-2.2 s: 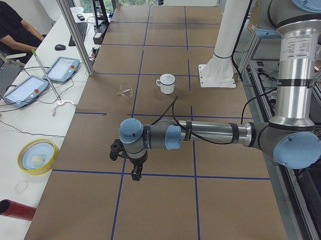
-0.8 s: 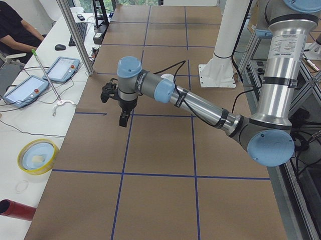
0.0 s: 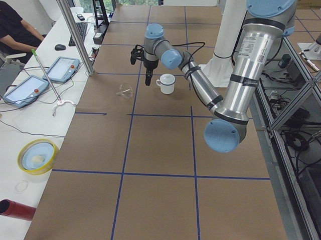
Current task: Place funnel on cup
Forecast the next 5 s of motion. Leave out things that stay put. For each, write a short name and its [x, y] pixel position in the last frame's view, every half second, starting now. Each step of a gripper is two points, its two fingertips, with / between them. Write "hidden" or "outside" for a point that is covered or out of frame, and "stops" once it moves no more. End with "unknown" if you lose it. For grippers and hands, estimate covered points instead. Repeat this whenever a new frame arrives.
white round lid: [168, 79] [168, 79] [168, 79] [168, 79] [168, 79] [168, 79] [167, 78] [165, 77] [164, 75] [161, 83] [158, 96]
robot's left gripper: [148, 85]/[150, 74] [157, 75]/[159, 65] [165, 74]/[166, 65] [166, 78]/[167, 69] [167, 79]/[167, 71] [169, 80]/[169, 73] [169, 80]/[169, 74] [169, 78]/[170, 74] [167, 74]/[167, 71] [163, 84]/[163, 80] [159, 97]/[160, 94]

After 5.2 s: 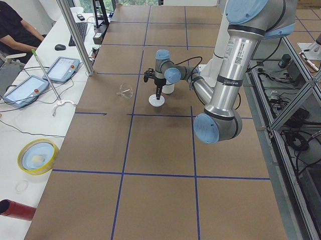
clear glass funnel: [125, 91] [125, 91] [125, 91] [125, 91] [125, 91] [125, 91] [125, 90] [125, 85] [128, 79] [138, 73] [155, 70]
robot's left gripper: [158, 101]/[159, 97] [156, 105]/[157, 101] [146, 101]/[149, 92] [136, 89]/[133, 79] [132, 87]/[125, 78] [131, 90]/[123, 81] [127, 90]/[122, 84] [124, 84]/[123, 83] [125, 74]/[124, 72] [135, 67]/[134, 65] [153, 66]/[152, 65]

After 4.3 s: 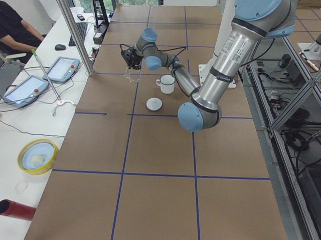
clear glass funnel: [133, 74] [149, 71] [158, 70] [163, 71] [168, 72] [168, 75] [168, 78] stops
robot's left gripper: [131, 68]/[130, 67] [146, 65]/[146, 64] [163, 70]/[162, 69] [167, 70]/[167, 69] [168, 70]/[167, 69] [167, 72]/[167, 71] [167, 74]/[167, 71] [167, 73]/[167, 67] [154, 71]/[155, 62] [133, 78]/[135, 68] [120, 115]/[126, 102]

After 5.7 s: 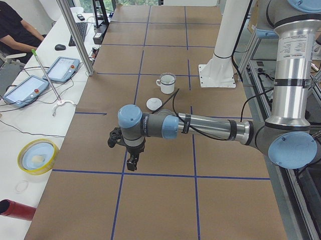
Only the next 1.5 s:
robot's left gripper: [135, 170]/[142, 153] [139, 176]/[145, 158] stops

